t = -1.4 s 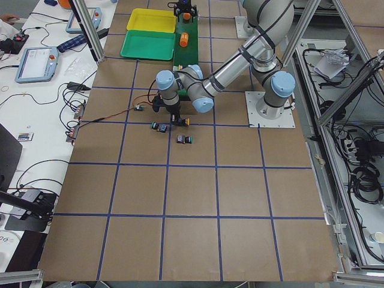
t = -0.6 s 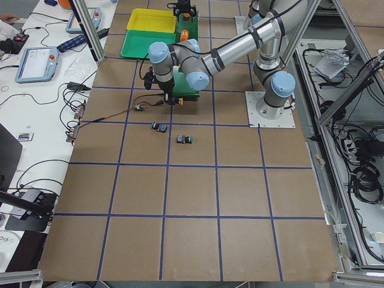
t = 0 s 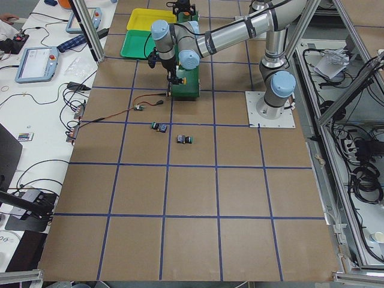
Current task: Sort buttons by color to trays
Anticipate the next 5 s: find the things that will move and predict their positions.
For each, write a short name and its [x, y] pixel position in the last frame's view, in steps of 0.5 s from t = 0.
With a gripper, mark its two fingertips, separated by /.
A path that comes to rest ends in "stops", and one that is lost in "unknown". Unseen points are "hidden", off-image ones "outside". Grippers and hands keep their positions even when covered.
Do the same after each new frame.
yellow push button: [178, 81] [181, 81] [184, 81] [185, 80] [185, 78] [185, 75] [185, 73] [185, 71] [185, 68] hidden hidden
yellow push button: hidden hidden [185, 58] hidden hidden hidden hidden [186, 48] [186, 46] hidden hidden
green push button: [184, 140] [184, 140] [184, 140] [184, 140] [184, 140] [184, 140] [184, 140] [184, 140] [184, 140] [180, 124] [174, 102]
orange cylinder: hidden hidden hidden hidden [188, 27] [188, 26] [187, 24] [187, 22] [187, 21] stops
robot's left gripper: [175, 84]/[175, 80] [180, 86]/[181, 81] [178, 85]/[179, 74] [172, 80]/[173, 68] [173, 107]/[175, 92] [177, 126]/[179, 112] [178, 138]/[181, 124] [177, 142]/[180, 129] [179, 144]/[182, 134] [173, 137]/[175, 131] [166, 106]/[168, 100]

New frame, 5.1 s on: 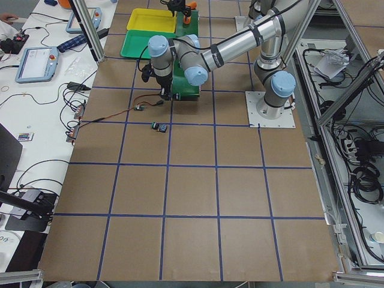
yellow push button: hidden hidden hidden hidden [187, 33] [186, 33] [186, 32] [177, 22] [160, 18] [154, 20] [154, 23]
green push button: [173, 96] [178, 90] [183, 84] [183, 84] [184, 82] hidden hidden [184, 74] [184, 72] hidden hidden
green push button: [159, 127] [159, 127] [159, 127] [159, 127] [159, 127] [159, 127] [159, 127] [159, 127] [158, 125] [161, 117] [167, 104]
orange cylinder: [187, 18] [187, 16] [187, 14] [187, 13] [188, 10] [189, 8] [191, 7] [194, 7] stops
robot's left gripper: [167, 100]/[169, 94] [177, 86]/[178, 80] [180, 87]/[181, 82] [179, 88]/[180, 79] [166, 91]/[169, 78] [156, 111]/[163, 98] [156, 128]/[164, 115] [156, 134]/[164, 122] [158, 131]/[162, 126] [160, 121]/[163, 115] [167, 108]/[169, 102]
robot's right gripper: [186, 22]/[174, 18] [183, 26]/[177, 19] [181, 28]/[181, 20] [181, 31]/[183, 24] [183, 33]/[185, 27] [185, 36]/[187, 29] [186, 36]/[187, 33] [178, 27]/[179, 24] [158, 20]/[159, 17] [153, 25]/[153, 20] [158, 22]/[158, 14]

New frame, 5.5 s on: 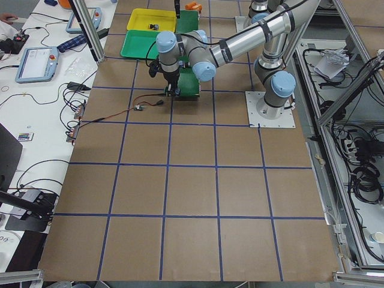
yellow push button: hidden hidden hidden hidden [185, 31] [177, 24] [167, 20] [157, 22] stops
green push button: [173, 91] [176, 89] [179, 87] [182, 85] [180, 86] [180, 84] [180, 82] [180, 79] [180, 76] [180, 73] [181, 71]
robot's left gripper: [174, 96]/[175, 90] [180, 86]/[182, 81] [183, 85]/[184, 79] [184, 89]/[184, 83] [182, 89]/[182, 82] [187, 82]/[187, 69] [195, 54]/[196, 40] [206, 47]/[206, 34] [202, 46]/[204, 34] stops
robot's right gripper: [178, 19]/[178, 11] [184, 27]/[185, 20] [185, 31]/[187, 25] [187, 38]/[189, 30] [183, 34]/[183, 31] [173, 25]/[173, 22] [156, 21]/[156, 18] [155, 23]/[155, 17] [159, 17]/[159, 10] [169, 14]/[169, 7] [181, 22]/[180, 15]

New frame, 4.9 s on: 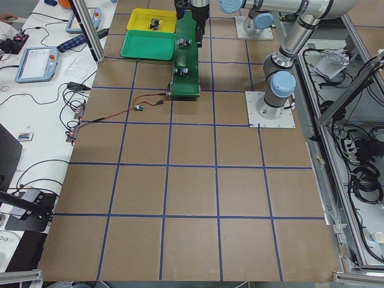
green push button: [185, 43] [185, 41] [185, 39] [185, 37] [185, 35] [185, 34] [185, 32] [176, 31] [165, 30] [158, 33] [156, 40]
green push button: [181, 71] [181, 69] [181, 67] [181, 65] [181, 62] [181, 60] [181, 57] [181, 55] [182, 53] [182, 51] [182, 49]
robot's right gripper: [178, 20]/[177, 13] [183, 25]/[183, 19] [184, 29]/[185, 23] [185, 32]/[187, 26] [186, 33]/[188, 28] [187, 34]/[188, 27] [186, 35]/[188, 29] [184, 33]/[184, 30] [169, 30]/[169, 27] [157, 36]/[158, 32] [163, 28]/[164, 21]

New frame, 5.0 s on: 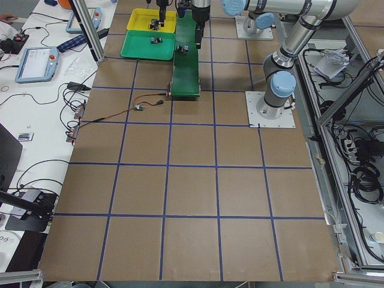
green push button: [182, 49] [182, 48] [182, 45] [182, 43] [182, 41] [182, 38] [182, 37] [178, 32] [166, 34] [155, 44] [153, 52]
robot's right gripper: [162, 29]/[164, 21] [178, 24]/[179, 17] [180, 27]/[180, 20] [180, 30]/[182, 23] [181, 32]/[183, 26] [183, 38]/[184, 31] [183, 40]/[185, 32] [180, 36]/[181, 32] [161, 35]/[162, 32] [156, 34]/[156, 27] [165, 4]/outside

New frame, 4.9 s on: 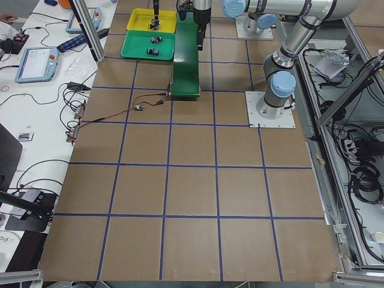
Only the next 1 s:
robot's right gripper: [159, 14]/[159, 6] outside outside

